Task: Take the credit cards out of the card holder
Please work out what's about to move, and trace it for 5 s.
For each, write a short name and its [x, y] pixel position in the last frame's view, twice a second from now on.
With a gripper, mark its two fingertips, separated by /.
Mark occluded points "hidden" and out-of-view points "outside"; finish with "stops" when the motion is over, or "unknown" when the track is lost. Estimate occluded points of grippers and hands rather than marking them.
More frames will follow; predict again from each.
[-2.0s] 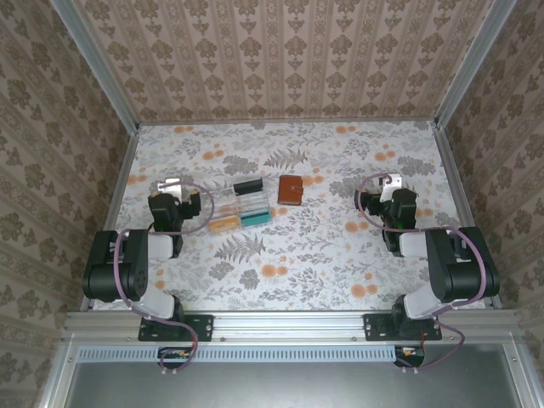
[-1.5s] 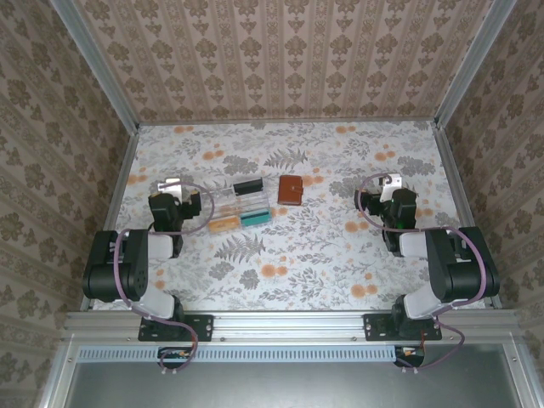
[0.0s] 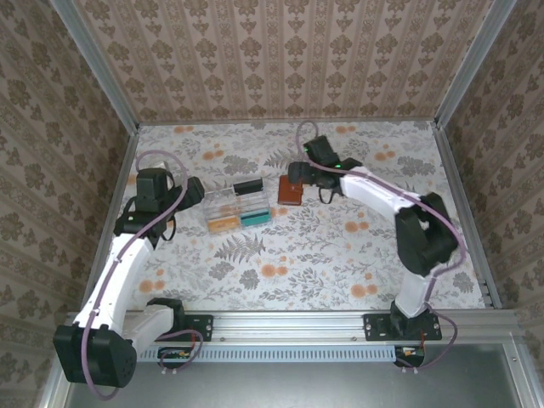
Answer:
brown leather card holder: [290, 190] [290, 190] [297, 198] [322, 236] [323, 238] [323, 240] [323, 239] [321, 239] [315, 240] [310, 242] [309, 243]
robot's left gripper: [165, 197]/[194, 185] [167, 195]/[196, 183] [170, 198]/[199, 186] [203, 201]/[233, 194] [226, 205]/[256, 201] [225, 204]/[256, 200] [223, 204]/[254, 200] [232, 206]/[257, 202] [280, 220]/[280, 220] [298, 234]/[298, 234] [300, 241]/[301, 241]
robot's right gripper: [296, 173]/[325, 175] [282, 184]/[309, 184] [294, 196]/[311, 195] [318, 231]/[336, 230] [323, 234]/[339, 231] [320, 238]/[332, 235] [321, 236]/[330, 233] [328, 234]/[328, 233] [320, 233]/[320, 233] [313, 236]/[314, 236] [311, 237]/[312, 237]

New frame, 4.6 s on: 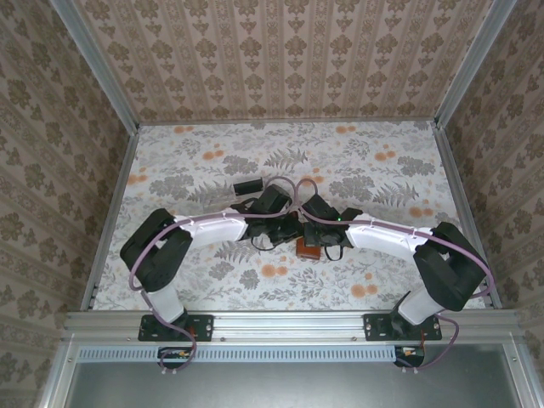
brown leather card holder: [309, 242] [309, 243] [306, 241] [303, 239] [303, 241] [303, 244] [310, 242] [308, 243] [300, 245] [297, 246] [296, 246]
robot's left gripper: [302, 235]/[302, 235] [300, 241]/[301, 241] [293, 237]/[302, 234] [265, 207]/[287, 199] [257, 211]/[284, 202] [256, 213]/[282, 204] [258, 216]/[285, 209] [269, 222]/[290, 218] [277, 236]/[291, 233] [289, 246]/[298, 244] [300, 246]/[307, 245]
robot's right gripper: [313, 236]/[313, 236] [313, 235]/[313, 235] [320, 227]/[320, 227] [310, 225]/[311, 225] [313, 226]/[314, 226] [314, 222]/[315, 222] [334, 239]/[343, 239] [337, 246]/[340, 246] [327, 247]/[328, 247] [325, 249]/[326, 249] [324, 245]/[330, 245]

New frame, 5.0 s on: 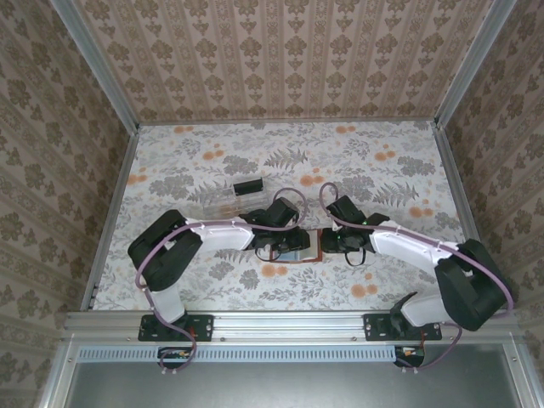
robot's left gripper: [300, 246]/[307, 245] [300, 246]/[306, 245] [295, 237]/[301, 236] [280, 245]/[287, 243] [271, 246]/[278, 244] [271, 246]/[279, 244] [271, 247]/[279, 245] [271, 248]/[279, 246] [271, 248]/[279, 246] [268, 249]/[277, 247] [275, 248]/[283, 246]
robot's right gripper: [324, 245]/[330, 245] [320, 242]/[323, 242] [320, 248]/[325, 249] [320, 247]/[326, 247] [316, 239]/[331, 240] [309, 242]/[326, 243] [315, 246]/[321, 247] stops

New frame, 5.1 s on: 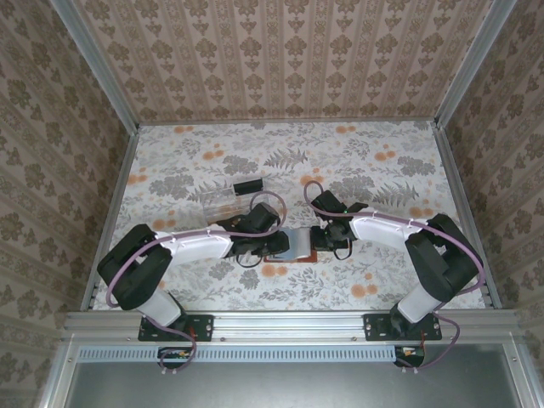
robot's left gripper: [277, 247]/[285, 245] [292, 243]/[300, 241] [299, 248]/[307, 247] [296, 246]/[303, 245] [279, 244]/[287, 243] [261, 245]/[264, 244] [265, 249]/[267, 249] [269, 252]/[271, 252] stops
robot's right gripper: [317, 247]/[318, 247] [316, 247]/[318, 247] [318, 240]/[323, 240] [316, 239]/[324, 240] [306, 234]/[321, 235] [302, 234]/[311, 234] [290, 234]/[294, 234] [294, 244]/[298, 245] [290, 246]/[294, 247] [293, 245]/[293, 246] [300, 243]/[300, 243]

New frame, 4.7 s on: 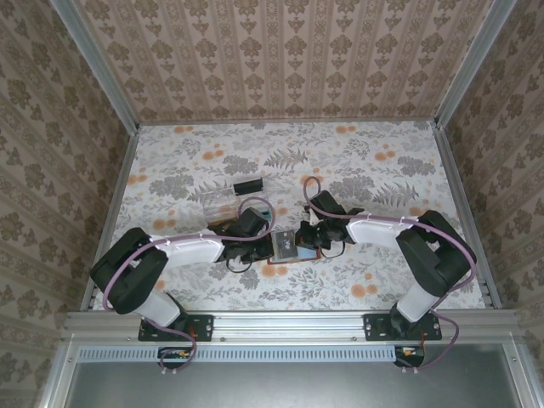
black VIP credit card: [286, 245] [287, 245] [287, 245] [286, 245] [286, 245] [286, 245] [287, 244] [287, 244] [298, 244] [305, 236] [303, 219]
robot's left gripper: [270, 252]/[270, 252] [270, 252]/[270, 252] [271, 251]/[271, 251] [271, 251]/[271, 251] [270, 244]/[270, 244] [274, 244]/[274, 244] [275, 245]/[275, 245] [274, 244]/[274, 244] [274, 245]/[274, 245] [268, 245]/[277, 243] [269, 211]/[280, 206]
robot's right gripper: [296, 243]/[297, 243] [298, 242]/[303, 244] [295, 244]/[300, 245] [295, 246]/[296, 246] [295, 246]/[296, 246] [295, 246]/[296, 246] [292, 245]/[297, 247] [295, 244]/[296, 244] [306, 244]/[307, 244] [313, 238]/[313, 238] [310, 219]/[311, 219]

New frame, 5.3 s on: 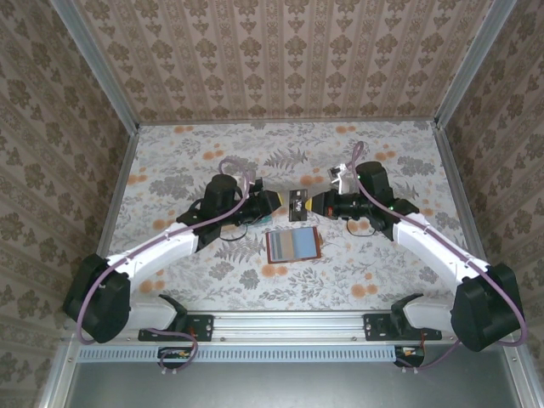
black VIP credit card: [298, 205] [294, 200] [287, 202] hidden hidden hidden hidden hidden hidden hidden [248, 183]
robot's left gripper: [275, 206]/[282, 201] [284, 201]/[287, 199] [284, 201]/[284, 201] [257, 192]/[258, 192] [243, 185]/[243, 185] [248, 186]/[248, 186] [250, 186]/[250, 186] [247, 182]/[249, 187] [244, 177]/[246, 183] [241, 174]/[244, 183] [239, 164]/[247, 177]
robot's right gripper: [307, 206]/[307, 206] [300, 201]/[300, 201] [296, 197]/[306, 203] [304, 197]/[321, 202] [311, 197]/[331, 201] [312, 197]/[332, 202] [313, 198]/[333, 202] [313, 198]/[333, 203] [312, 198]/[332, 204] [312, 199]/[332, 204] [310, 203]/[332, 208]

